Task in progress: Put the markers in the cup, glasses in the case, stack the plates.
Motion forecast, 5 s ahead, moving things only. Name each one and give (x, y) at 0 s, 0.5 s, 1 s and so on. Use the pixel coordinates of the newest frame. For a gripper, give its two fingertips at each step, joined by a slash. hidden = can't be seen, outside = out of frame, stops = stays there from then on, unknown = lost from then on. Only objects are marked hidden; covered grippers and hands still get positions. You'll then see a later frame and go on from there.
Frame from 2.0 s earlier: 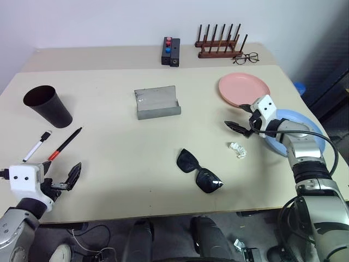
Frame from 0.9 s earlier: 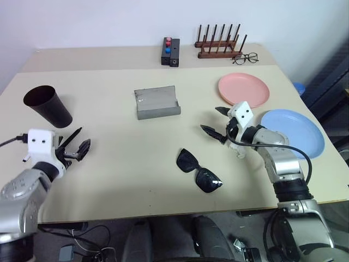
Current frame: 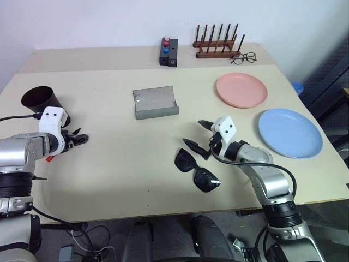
red and black pen: (64, 145) (73, 148) (51, 79) (7, 54) (20, 71) hidden hidden hidden hidden hidden hidden
white marker with black cap: hidden hidden (37, 146) (37, 146) (37, 146) hidden (32, 148) (35, 146) (36, 152) (37, 158) (45, 165)
left gripper: (68, 132)/(88, 136) (76, 134)/(80, 136) (43, 63)/(49, 62) (0, 38)/(2, 36) (9, 56)/(14, 55) (16, 73)/(39, 67) (0, 79)/(8, 73) (1, 145)/(30, 142) (17, 148)/(35, 147) (32, 151)/(40, 152) (46, 157)/(51, 159)
right gripper: (197, 121)/(183, 139) (182, 131)/(171, 154) (168, 120)/(157, 144) (165, 99)/(147, 120) (163, 103)/(145, 122) (162, 104)/(145, 123) (162, 104)/(145, 124) (161, 107)/(145, 127) (164, 109)/(147, 128) (167, 110)/(150, 129) (167, 111)/(149, 130)

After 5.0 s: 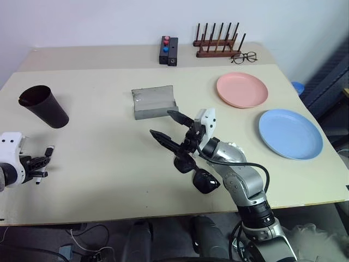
white marker with black cap: (45, 165) (50, 162) (51, 162) hidden hidden hidden hidden hidden hidden hidden hidden
grey glasses case: (156, 103) (156, 103) (156, 103) (156, 103) (156, 103) (156, 103) (156, 103) (156, 103) (154, 104) (150, 110) (141, 138)
left gripper: (46, 157)/(51, 159) (52, 155)/(56, 157) (44, 138)/(47, 139) (22, 96)/(24, 96) (0, 55)/(1, 53) (8, 57)/(24, 55) (16, 62)/(45, 57) (136, 99)/(149, 114) (149, 109)/(158, 124) (144, 118)/(149, 126) (130, 148)/(134, 156)
right gripper: (167, 111)/(149, 130) (166, 111)/(149, 130) (166, 111)/(149, 130) (165, 110)/(148, 130) (164, 110)/(148, 129) (165, 109)/(148, 129) (165, 109)/(148, 128) (172, 105)/(155, 123) (183, 106)/(166, 125) stops

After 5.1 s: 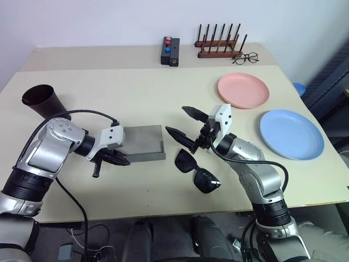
black sunglasses: (198, 171) (198, 171) (198, 171) (198, 171) (197, 168) (196, 166) (196, 166) (195, 165) (193, 155) (157, 142) (128, 143)
left gripper: (127, 156)/(130, 164) (123, 158)/(128, 170) (117, 158)/(123, 174) (112, 157)/(119, 179) (118, 156)/(126, 178) (121, 156)/(129, 178) (122, 158)/(131, 179) (122, 160)/(131, 182) (115, 157)/(125, 176) (86, 151)/(100, 167) (78, 154)/(92, 170)
right gripper: (182, 107)/(165, 127) (187, 122)/(173, 142) (193, 140)/(183, 162) (200, 158)/(193, 181) (198, 161)/(194, 172) (196, 161)/(193, 167) (197, 158)/(192, 168) (195, 159)/(193, 164) (193, 153)/(191, 157) (158, 140)/(157, 144) (131, 141)/(131, 145)

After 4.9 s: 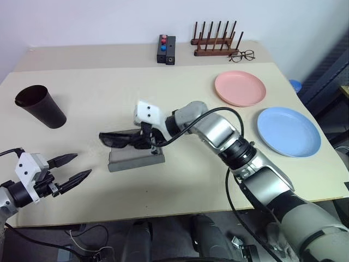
grey glasses case: (139, 148) (139, 148) (137, 151) (137, 151) (137, 151) (137, 152) (138, 151) (138, 155) (137, 159) (139, 162) (139, 162)
black sunglasses: (127, 140) (134, 152) (136, 154) (137, 154) (137, 154) (138, 153) (139, 152) hidden hidden hidden hidden
left gripper: (78, 154)/(92, 170) (78, 154)/(92, 169) (81, 156)/(95, 171) (89, 155)/(103, 171) (91, 153)/(104, 169) (89, 150)/(103, 165) (89, 133)/(104, 144) (107, 141)/(116, 148) (124, 148)/(127, 152) (131, 154)/(133, 157) (139, 136)/(141, 138)
right gripper: (130, 139)/(130, 144) (135, 148)/(135, 153) (134, 144)/(136, 165) (140, 129)/(138, 150) (139, 135)/(139, 139) (140, 144)/(139, 147) (147, 136)/(147, 139) (159, 141)/(159, 144) (170, 145)/(170, 148) (172, 146)/(172, 149) (210, 103)/(202, 114)

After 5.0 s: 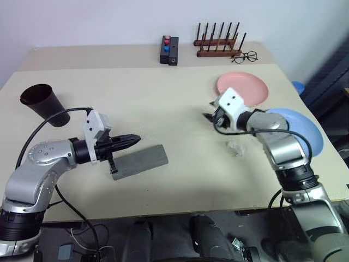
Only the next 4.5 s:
pink plate: (243, 90) (243, 90) (243, 86) (253, 85) (268, 95) (278, 110) (289, 125) (292, 132) stops
crumpled white tissue: (234, 148) (234, 148) (234, 148) (235, 148) (239, 149) (238, 149) (237, 149) (245, 146) (266, 140) (286, 134)
left gripper: (139, 136)/(141, 138) (155, 140)/(157, 142) (155, 144)/(158, 146) (152, 141)/(154, 144) (153, 137)/(155, 140) (158, 136)/(160, 138) (163, 134)/(165, 136) (164, 133)/(166, 135) (159, 134)/(161, 136) (155, 135)/(157, 138)
right gripper: (210, 103)/(202, 114) (238, 94)/(228, 107) (238, 99)/(235, 105) (251, 104)/(249, 108) (263, 114)/(260, 119) (252, 125)/(248, 133) (241, 137)/(235, 147) (247, 141)/(240, 150) (266, 136)/(262, 143) (285, 131)/(283, 136)

